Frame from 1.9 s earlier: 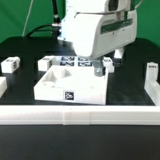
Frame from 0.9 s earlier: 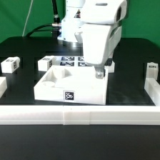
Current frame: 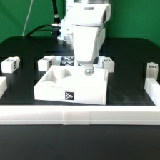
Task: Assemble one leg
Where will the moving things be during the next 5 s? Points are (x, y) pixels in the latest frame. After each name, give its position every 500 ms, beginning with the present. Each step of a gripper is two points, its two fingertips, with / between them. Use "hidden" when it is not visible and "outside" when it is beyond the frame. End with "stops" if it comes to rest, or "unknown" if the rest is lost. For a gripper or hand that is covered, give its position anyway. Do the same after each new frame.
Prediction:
white square tabletop: (74, 84) (74, 84) (74, 84) (73, 84) (72, 84) (73, 84) (82, 88) (90, 90) (99, 91) (111, 93) (118, 94)
gripper: (89, 73)/(93, 64) (83, 73)/(88, 64) (84, 77)/(88, 68) (84, 79)/(88, 71) (86, 75)/(87, 74) (86, 75)/(87, 74) (87, 78)/(87, 77) (95, 79)/(95, 78) (103, 80)/(103, 79) (114, 84)/(114, 83) (119, 85)/(118, 82)

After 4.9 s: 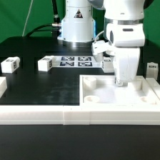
gripper: (119, 84)/(118, 83) (120, 88)/(116, 79) (120, 89)/(116, 78) (123, 73)/(123, 65) (125, 70)/(127, 62) (122, 68)/(138, 62) (137, 65)/(159, 63) (139, 64)/outside (140, 64)/outside (136, 64)/outside (137, 64)/outside

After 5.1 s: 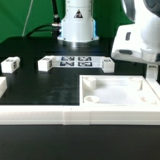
white table leg with tags: (152, 71) (152, 71) (152, 71) (150, 71) (147, 60) (145, 51) (145, 50) (147, 50) (157, 49) (156, 50) (151, 51)
gripper: (137, 65)/outside (141, 67)/outside (139, 68)/outside (145, 69)/(156, 70) (144, 67)/(155, 68) (138, 45)/(148, 47) (141, 48)/(152, 49) (140, 50)/(151, 50) (151, 49)/outside (148, 50)/(159, 48) (144, 51)/(155, 50)

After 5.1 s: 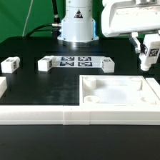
white square tabletop: (118, 94) (118, 94) (118, 94) (118, 94) (118, 94) (117, 94) (114, 93) stops
white table leg with tags: (150, 51) (151, 58) (152, 64) (152, 72) (152, 79) (150, 82) (146, 82) stops
gripper: (143, 51)/(155, 50) (140, 62)/(152, 61) (145, 64)/(157, 63) (148, 69)/outside (147, 79)/outside (143, 83)/(156, 82) (138, 85)/(151, 84) (130, 87)/(158, 84) (133, 82)/outside (138, 73)/outside (130, 80)/outside

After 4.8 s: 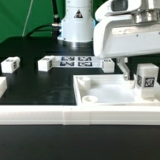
white square tabletop: (114, 93) (114, 93) (117, 92) (119, 92) stops
white table leg with tags: (147, 82) (147, 82) (148, 82) (149, 82) (151, 82) (151, 82) (151, 82) stops
gripper: (133, 80)/outside (133, 78)/outside (141, 77)/(155, 74) (141, 77)/(156, 75) (144, 76)/(159, 78) (150, 74)/(159, 79) (147, 73)/outside (136, 75)/outside (133, 78)/outside (140, 78)/(157, 77) (144, 77)/(159, 78)

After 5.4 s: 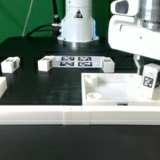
gripper: (145, 76)/(159, 79) (148, 75)/(158, 80) (151, 75)/(156, 81) (144, 73)/outside (138, 75)/outside (135, 78)/outside (144, 79)/(158, 79) (143, 79)/(157, 79) (144, 78)/(157, 81) (146, 78)/(154, 83) (149, 77)/(152, 83)

